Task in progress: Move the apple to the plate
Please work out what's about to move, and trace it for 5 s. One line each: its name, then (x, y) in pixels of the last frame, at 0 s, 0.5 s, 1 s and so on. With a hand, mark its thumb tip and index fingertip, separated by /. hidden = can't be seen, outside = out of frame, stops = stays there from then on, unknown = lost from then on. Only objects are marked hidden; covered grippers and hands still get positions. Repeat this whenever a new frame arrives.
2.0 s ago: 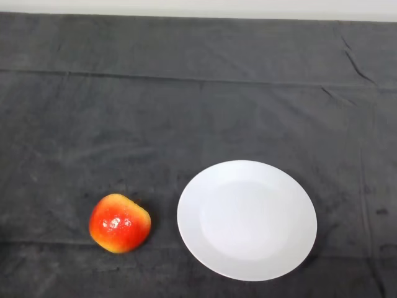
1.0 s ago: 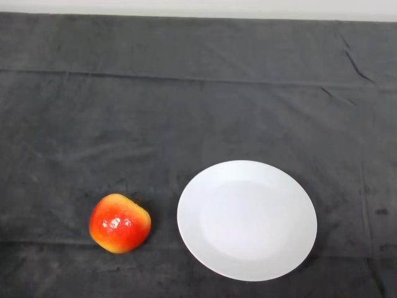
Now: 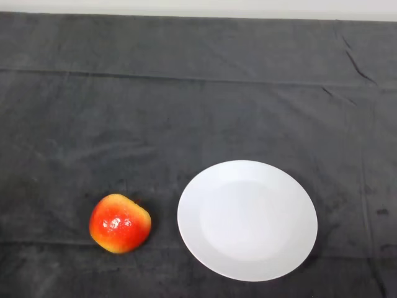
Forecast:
red-yellow apple: (120, 223) (120, 223) (120, 223) (120, 223) (120, 223) (120, 223) (120, 223) (118, 222) (118, 216) (121, 204) (135, 187)
black robot hand: outside outside (55, 191)/(0, 65) (117, 183)/(0, 50) (165, 190)/(65, 47) (186, 212)/(111, 66) (167, 240)/(117, 102) (143, 259)/(108, 122) (148, 242)/(126, 133) (150, 223)/(147, 177) (167, 207)/(161, 157)

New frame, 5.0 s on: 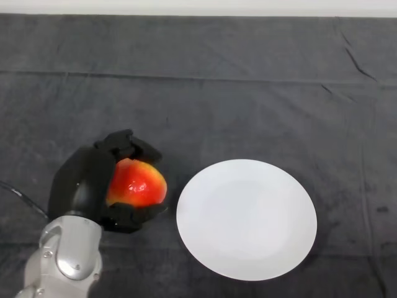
red-yellow apple: (135, 187) (172, 176) (217, 175) (249, 180) (254, 198) (257, 210) (252, 209) (257, 217) (257, 211) (257, 210) (261, 211)
black robot hand: (167, 207)/(161, 157) (204, 199)/(201, 146) (246, 201)/(249, 149) (275, 210)/(284, 159) (280, 230)/(292, 153) (261, 245)/(262, 108) (221, 184)/(195, 27) (159, 153)/(79, 0) (100, 132)/(0, 0) (22, 132)/(0, 0) (17, 135)/(0, 0)

